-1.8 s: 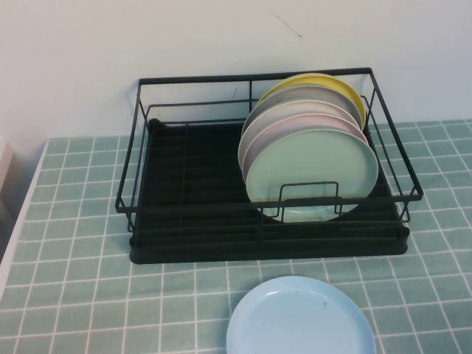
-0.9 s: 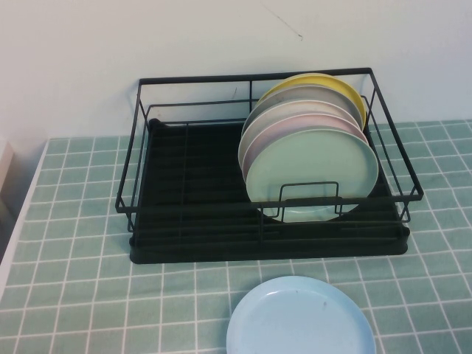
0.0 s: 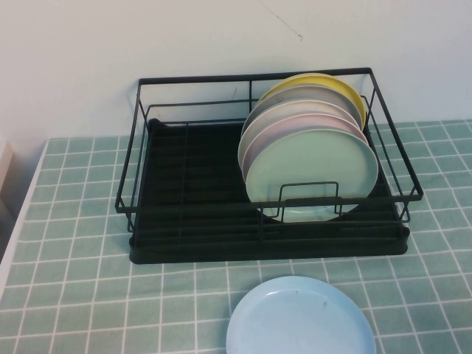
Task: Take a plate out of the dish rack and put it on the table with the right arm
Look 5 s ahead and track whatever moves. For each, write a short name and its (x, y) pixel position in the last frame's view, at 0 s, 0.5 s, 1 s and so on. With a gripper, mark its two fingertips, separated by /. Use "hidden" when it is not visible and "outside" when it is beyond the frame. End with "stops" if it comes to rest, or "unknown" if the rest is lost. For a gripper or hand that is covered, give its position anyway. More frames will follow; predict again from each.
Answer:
robot's right gripper: outside outside outside outside outside (391, 103)/(391, 103) (341, 163)/(340, 137) (332, 156)/(333, 131) (339, 136)/(340, 109) (329, 148)/(329, 122) (331, 135)/(332, 127)

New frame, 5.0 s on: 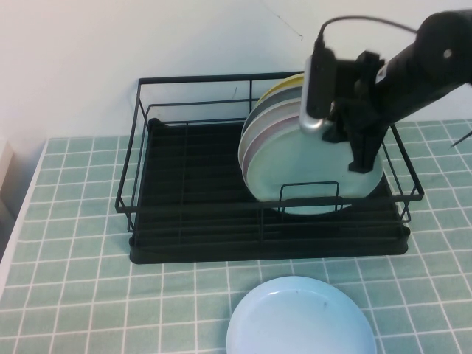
pale green plate: (315, 169) (337, 169) (318, 257) (297, 323) (299, 327) (302, 326) (298, 327) (296, 332) (298, 342) (297, 348) (297, 348)
robot's right gripper: (331, 135)/(332, 127) (415, 64)/(422, 56) (357, 282)/(363, 280) (339, 316)/(344, 314) (339, 325)/(344, 322) (346, 306)/(351, 302) (339, 301)/(344, 297) (328, 324)/(345, 305) (392, 285)/(402, 263) (468, 223)/(468, 223) outside

